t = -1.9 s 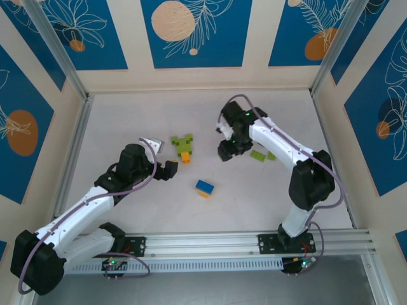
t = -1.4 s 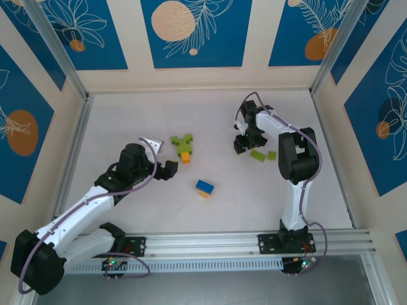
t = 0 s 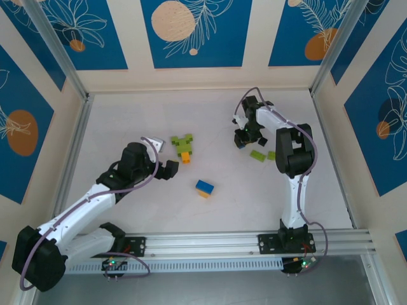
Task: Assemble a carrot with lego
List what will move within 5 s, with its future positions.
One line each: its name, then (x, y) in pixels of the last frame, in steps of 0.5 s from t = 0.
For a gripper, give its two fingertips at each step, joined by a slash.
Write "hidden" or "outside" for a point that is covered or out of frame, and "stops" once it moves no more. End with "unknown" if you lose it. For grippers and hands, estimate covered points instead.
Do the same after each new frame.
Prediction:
blue and orange lego stack: (204, 189) (204, 189) (204, 189) (204, 189) (204, 189) (204, 189) (204, 189) (204, 189) (204, 190) (207, 194) (208, 197)
robot's right gripper: (239, 146)/(244, 144) (220, 159)/(224, 156) (210, 178)/(214, 174) (207, 186)/(211, 182) (205, 187)/(209, 183) (206, 187)/(209, 182) (206, 187)/(209, 183) (206, 188)/(209, 183) (206, 188)/(209, 184) (209, 192)/(211, 187) (211, 197)/(213, 192)

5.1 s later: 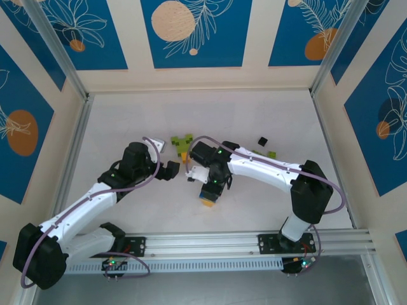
long green lego brick: (258, 156) (258, 156) (258, 156) (258, 156) (258, 156) (257, 157) (251, 159) (244, 161) (228, 171) (217, 184) (213, 190)
robot's right gripper: (210, 197)/(212, 191) (210, 192)/(216, 179) (247, 154)/(258, 149) (250, 153)/(260, 148) (252, 155)/(262, 150) (253, 158)/(260, 155) (246, 161)/(252, 158) (240, 163)/(246, 160) (225, 168)/(230, 164) (215, 191)/(218, 186) (211, 193)/(213, 187)

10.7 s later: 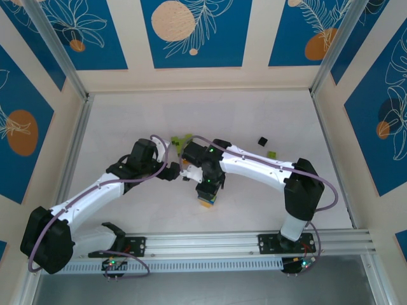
robot's left gripper: (158, 158)/(178, 167) (158, 156)/(178, 164) (159, 155)/(179, 164) (160, 156)/(179, 164) (161, 156)/(180, 166) (169, 158)/(185, 170) (184, 171)/(196, 189) (186, 171)/(198, 191) (189, 176)/(199, 198) (194, 186)/(201, 209) (197, 188)/(203, 212)
robot's right gripper: (208, 197)/(210, 192) (207, 200)/(208, 194) (204, 204)/(205, 198) (202, 205)/(203, 192) (217, 162)/(228, 149) (268, 143)/(282, 147) (267, 149)/(280, 153) stops

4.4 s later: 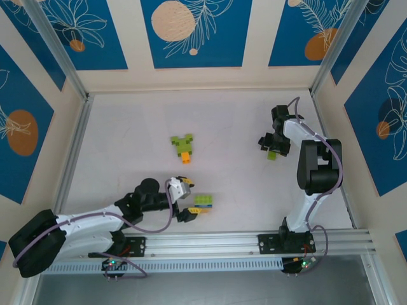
robot's left gripper: (194, 186)/(201, 209) (197, 188)/(203, 211) (198, 190)/(203, 211) (199, 192)/(203, 210) (199, 193)/(202, 208) (200, 194)/(202, 207) (201, 196)/(202, 207) stops

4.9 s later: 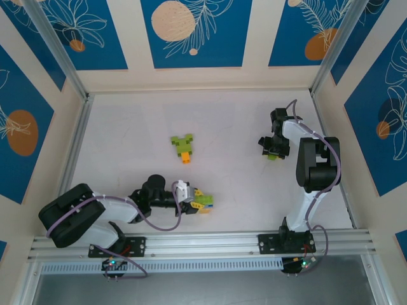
small green lego brick: (272, 156) (254, 165) (237, 175) (226, 187) (220, 194) (219, 194) (267, 189) (296, 185) (300, 184) hidden hidden
robot's right gripper: (268, 155)/(276, 157) (269, 155)/(275, 156) (240, 161)/(246, 161) (222, 192)/(228, 192) (217, 193)/(224, 193) (217, 193)/(223, 193) (217, 192)/(222, 192) (244, 179)/(256, 182) (267, 158)/(277, 164) (255, 139)/(264, 144) (259, 136)/(268, 141)

